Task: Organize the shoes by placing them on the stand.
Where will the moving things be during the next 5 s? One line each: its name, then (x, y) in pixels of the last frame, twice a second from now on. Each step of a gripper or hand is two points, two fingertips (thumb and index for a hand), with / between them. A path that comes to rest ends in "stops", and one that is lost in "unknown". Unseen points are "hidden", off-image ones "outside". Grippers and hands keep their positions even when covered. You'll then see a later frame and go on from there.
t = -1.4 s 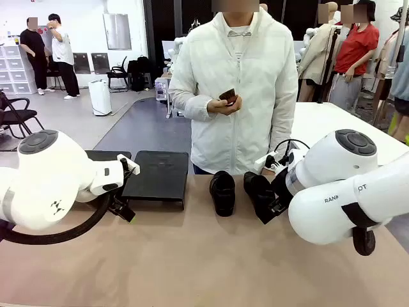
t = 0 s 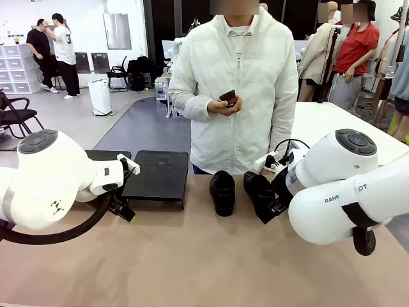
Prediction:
black leather shoe: (222, 193) (222, 193) (222, 193) (222, 193) (222, 193) (222, 191) (221, 177) (217, 148) (214, 134) stops
red-brown shoe brush: (229, 98) (229, 98) (230, 98) (230, 98) (226, 100) (221, 101) (213, 103) (206, 103) (202, 102) (204, 106) (208, 113)
hand on the left: (228, 103)/(240, 98) (228, 103)/(241, 98) (228, 102)/(241, 98) (229, 102)/(242, 98) (224, 104)/(237, 99) (218, 106)/(231, 101) (209, 108)/(222, 103) (202, 107)/(214, 101) (198, 106)/(210, 101) (201, 107)/(214, 104) (208, 111)/(221, 108)
hand on the right: (263, 177)/(267, 184) (263, 177)/(267, 184) (263, 177)/(267, 184) (263, 177)/(267, 184) (243, 171)/(251, 186) (227, 166)/(237, 187) (227, 165)/(235, 181) (225, 137)/(229, 155) (222, 123)/(225, 142) stops
robot's left gripper: (131, 220)/(111, 207) (131, 219)/(111, 207) (73, 186)/(52, 181) (35, 177)/(16, 178) (42, 179)/(22, 178) stops
robot's right gripper: (282, 204)/(262, 219) (282, 206)/(261, 219) (345, 169)/(320, 171) (397, 163)/(369, 159) (388, 163)/(360, 161) (370, 159)/(342, 156) (363, 150)/(339, 143) (405, 152)/(378, 141) (356, 171)/(332, 166) (335, 185)/(313, 181) (332, 187)/(309, 184)

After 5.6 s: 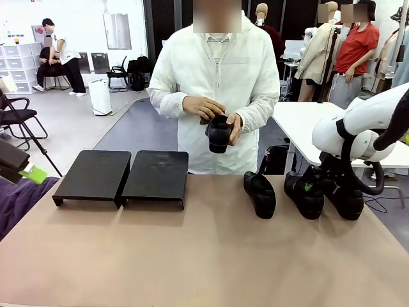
black leather shoe: (219, 134) (219, 132) (220, 132) (219, 131) (217, 131) (217, 131) (220, 143) (221, 182) (221, 195) stops
black leather shoe: (305, 194) (305, 194) (304, 192) (302, 182) (331, 165) (356, 169) (353, 174) (325, 171) hidden (373, 194) (251, 216)
red-brown shoe brush: (210, 115) (210, 114) (212, 113) (213, 114) (207, 104) (206, 100) (212, 99) (216, 102) (217, 105) (220, 105) (220, 105)
hand on the left: (212, 111)/(225, 110) (212, 110)/(225, 108) (214, 110)/(227, 108) (214, 111)/(226, 109) (204, 103)/(216, 107) (201, 99)/(214, 105) (208, 97)/(220, 103) (213, 100)/(224, 106) (213, 103)/(224, 110) (217, 104)/(227, 111) (218, 103)/(229, 110)
hand on the right: (228, 123)/(230, 141) (228, 122)/(230, 140) (229, 121)/(231, 139) (228, 120)/(231, 138) (226, 121)/(229, 138) (227, 120)/(229, 138) (229, 133)/(233, 152) (231, 174)/(236, 191) (229, 183)/(235, 201) (229, 165)/(237, 181) (235, 156)/(234, 162)
robot's right gripper: (331, 191)/(308, 189) (323, 194)/(311, 193) (318, 193)/(317, 193) (316, 178)/(315, 178) (342, 158)/(341, 158) (383, 170)/(382, 170) (374, 171)/(372, 170) (362, 168)/(361, 168) outside (400, 187)/(398, 187) (256, 214)/(255, 213)

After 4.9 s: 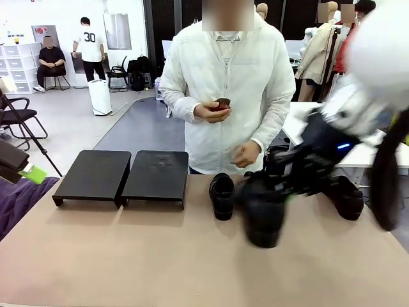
black leather shoe: (261, 194) (261, 194) (261, 194) (261, 194) (261, 194) (261, 194) (261, 194) (261, 194) (261, 194) (257, 178) (252, 159)
black leather shoe: (261, 209) (212, 246) (197, 256) (197, 252) (197, 254) stops
red-brown shoe brush: (221, 105) (217, 104) (214, 103) (213, 103) (214, 104) (216, 105) (225, 107) (233, 108) (238, 109) (234, 109) (229, 108)
hand on the left: (219, 104)/(229, 111) (216, 103)/(226, 109) (212, 103)/(223, 109) (210, 103)/(222, 108) (212, 104)/(224, 110) (214, 105)/(226, 111) (223, 106)/(234, 113) (231, 107)/(242, 114) (235, 108)/(247, 116) (231, 108)/(243, 115) (226, 107)/(237, 114)
hand on the right: (235, 156)/(234, 162) outside outside outside outside (258, 175)/(263, 182) (253, 172)/(259, 179) (264, 162)/(265, 173) (270, 177)/(276, 197) (266, 167)/(274, 188) (260, 148)/(268, 169)
robot's left gripper: (41, 179)/(21, 178) (41, 179)/(20, 178) (41, 179)/(20, 178) (41, 179)/(20, 178) (41, 179)/(20, 178) (40, 179)/(20, 178) (40, 178)/(20, 178) (40, 178)/(20, 178) (40, 178)/(20, 178) (70, 166)/(40, 170) (209, 206)/(173, 200)
robot's right gripper: (281, 204)/(279, 203) (217, 246)/(216, 246) (210, 253)/(209, 252) (211, 252)/(208, 250) (215, 239)/(199, 231) (326, 203)/(293, 185) outside outside stops

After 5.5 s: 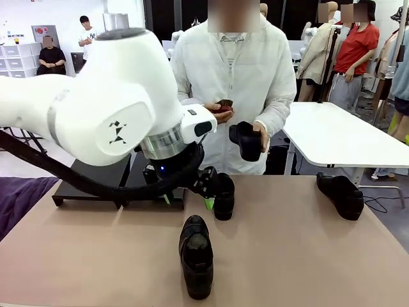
black leather shoe: (247, 140) (239, 134) (235, 130) (236, 130) (238, 130) (241, 131) (245, 132) (249, 133) (254, 132) stops
red-brown shoe brush: (223, 107) (215, 105) (212, 105) (213, 104) (220, 102) (226, 106) (231, 110) (236, 114) (243, 113) (247, 113) (247, 112)
hand on the left: (220, 106)/(232, 113) (213, 105)/(224, 110) (209, 104)/(220, 109) (210, 104)/(221, 108) (219, 97)/(228, 104) (225, 101)/(236, 106) (232, 105)/(243, 108) (237, 109)/(251, 109) (238, 108)/(251, 107) (242, 106)/(255, 106) (242, 106)/(256, 105)
hand on the right: (254, 129)/(263, 150) (245, 124)/(254, 143) (240, 120)/(249, 139) (242, 118)/(250, 139) (245, 118)/(253, 139) (249, 120)/(257, 141) (253, 121)/(261, 142) (257, 122)/(265, 143) (262, 120)/(270, 143) (266, 121)/(274, 143) (266, 119)/(273, 142)
robot's left gripper: (210, 204)/(174, 198) (190, 209)/(156, 210) (180, 218)/(146, 223) (220, 243)/(188, 243) (221, 254)/(190, 252) (223, 245)/(191, 244) (226, 245)/(193, 241) (230, 255)/(196, 251) (230, 260)/(197, 259) (221, 259)/(200, 259) (213, 260)/(210, 259)

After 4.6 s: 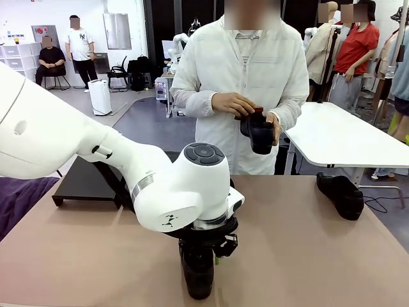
black leather shoe: (196, 256) (193, 252) (171, 228) (116, 199) (130, 198) (126, 179) (130, 164) (138, 168) (140, 171) stops
robot's left gripper: (219, 260)/(202, 260) (211, 258)/(210, 257) (195, 228)/(193, 228) (138, 197)/(137, 197) (162, 208)/(161, 208) (134, 169)/(133, 169) (146, 161)/(145, 160) (146, 168)/(145, 167) (151, 171)/(144, 170) (155, 159)/(135, 156) (133, 161)/(99, 163)

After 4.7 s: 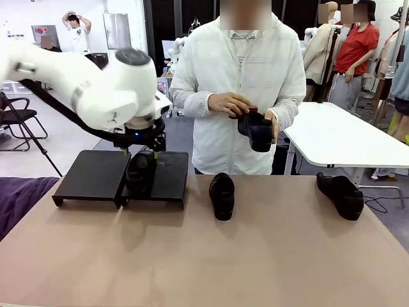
robot's left gripper: (155, 156)/(128, 153) (103, 157)/(68, 165) (33, 150)/(7, 171) (57, 148)/(28, 165) (54, 148)/(25, 165) stops
robot's right gripper: outside outside outside outside outside outside (378, 169)/(352, 152) (376, 169)/(350, 154) (351, 175)/(327, 166) (346, 180)/(322, 174) (345, 187)/(321, 181)

